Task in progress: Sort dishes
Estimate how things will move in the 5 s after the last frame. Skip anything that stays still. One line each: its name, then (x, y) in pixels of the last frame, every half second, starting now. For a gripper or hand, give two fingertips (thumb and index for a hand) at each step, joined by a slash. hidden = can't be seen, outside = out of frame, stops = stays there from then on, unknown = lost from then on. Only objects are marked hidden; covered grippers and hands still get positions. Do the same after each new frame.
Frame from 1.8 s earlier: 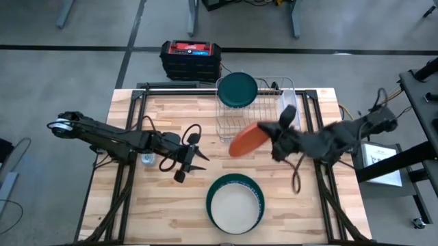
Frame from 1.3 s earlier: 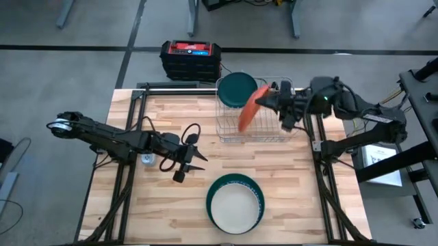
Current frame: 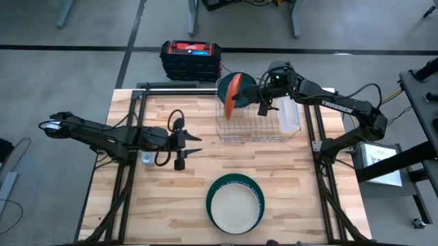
orange plate: (233, 96) (228, 98) (228, 102) (228, 104) (228, 111) (229, 117) (231, 117) (231, 117) (231, 117) (250, 118) (259, 118)
human hand: outside (262, 245)/(257, 236) (254, 245)/(253, 234) (251, 244)/(251, 231) (253, 242)/(255, 227) (256, 240)/(261, 222) (266, 237)/(271, 223) outside outside (266, 245)/(269, 240) outside
robot's right gripper: (232, 99)/(232, 99) (226, 100)/(226, 100) (227, 104)/(227, 104) (228, 106)/(228, 106) (228, 106)/(228, 106) (228, 101)/(226, 98) (232, 90)/(231, 87) (234, 107)/(234, 107) (230, 114)/(230, 114) (227, 105)/(227, 105) (237, 93)/(237, 93)

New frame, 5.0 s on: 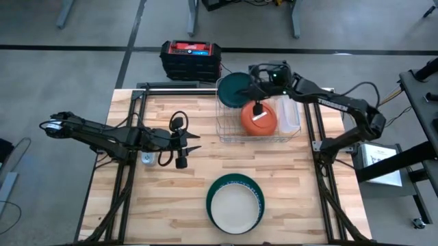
robot's left gripper: (200, 138)/(201, 146) (200, 138)/(201, 146) (200, 138)/(201, 146) (204, 139)/(205, 147) (205, 139)/(206, 147) (209, 134)/(210, 142) (227, 120)/(227, 121) (241, 111)/(241, 111) (245, 105)/(245, 105) (242, 102)/(242, 103) (242, 104)/(244, 108)
robot's right gripper: (236, 92)/(236, 92) (246, 104)/(246, 104) (248, 120)/(250, 113) (246, 128)/(249, 119) (240, 124)/(244, 116) (255, 108)/(258, 102) (268, 106)/(268, 106) (270, 114)/(270, 114) stops

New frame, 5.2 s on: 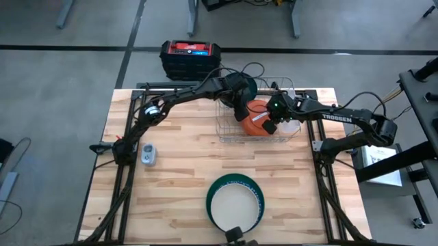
robot's left gripper: (242, 106)/(245, 110) (243, 107)/(246, 113) (247, 111)/(249, 116) (246, 111)/(249, 116) (245, 112)/(247, 118) (242, 115)/(240, 121) (240, 125)/(238, 131) (227, 117)/(225, 123) (212, 105)/(211, 112) (214, 120)/(212, 127) (221, 118)/(219, 124)
robot's right gripper: (268, 116)/(268, 116) (270, 118)/(270, 118) (265, 118)/(265, 118) (268, 114)/(268, 114) (262, 125)/(262, 124) (260, 119)/(262, 114) (256, 129)/(257, 122) (252, 129)/(253, 122) (252, 130)/(253, 123) (244, 132)/(244, 126) (242, 131)/(242, 126)

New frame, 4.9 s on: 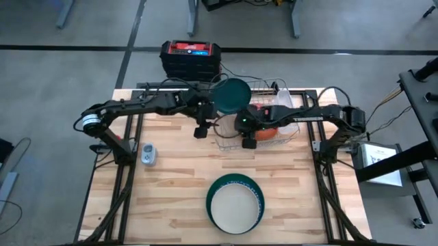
robot's right gripper: (241, 131)/(241, 126) (241, 130)/(244, 123) (244, 129)/(247, 122) (247, 125)/(250, 118) (244, 112)/(246, 107) (244, 105)/(247, 100) (251, 97)/(252, 95) (249, 105)/(249, 104) (250, 110)/(250, 109) (249, 100)/(249, 97) (248, 108)/(248, 100)

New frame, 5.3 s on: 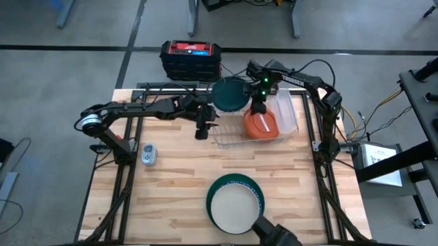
robot's left gripper: (218, 118)/(217, 125) (218, 118)/(217, 124) (219, 116)/(219, 123) (219, 115)/(219, 121) (220, 116)/(220, 123) (221, 116)/(221, 122) (221, 116)/(221, 122) (220, 116)/(220, 123) (223, 113)/(222, 120) (243, 109)/(243, 115) (252, 106)/(253, 112)
robot's right gripper: (251, 118)/(251, 112) (252, 120)/(251, 116) (253, 116)/(255, 112) (248, 120)/(252, 113) (244, 127)/(251, 119) (243, 130)/(250, 121) (250, 128)/(256, 120) (255, 125)/(260, 119) (257, 116)/(262, 109) (270, 102)/(277, 97) (273, 112)/(273, 112)

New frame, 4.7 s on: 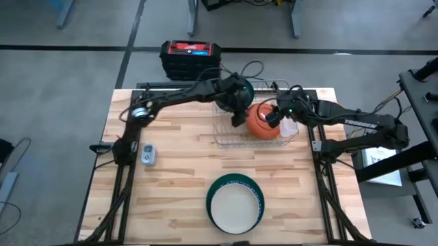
orange plate: (264, 122) (264, 122) (264, 122) (264, 122) (264, 122) (264, 122) (265, 122) (267, 116) (267, 110) stops
robot's left gripper: (248, 109)/(249, 115) (248, 111)/(248, 117) (252, 117)/(249, 123) (253, 118)/(250, 123) (253, 121)/(249, 126) (254, 123)/(247, 130) (257, 118)/(252, 126) (258, 110)/(254, 118) (260, 107)/(258, 112) (257, 106)/(257, 106) (263, 103)/(263, 103)
robot's right gripper: (271, 107)/(275, 104) (273, 114)/(274, 113) (275, 117)/(275, 117) (283, 102)/(283, 102) (287, 110)/(287, 110) (282, 115)/(282, 115) (281, 116)/(281, 116) (281, 116)/(281, 116) (281, 116)/(281, 116) (281, 116)/(281, 116) (281, 111)/(281, 111)

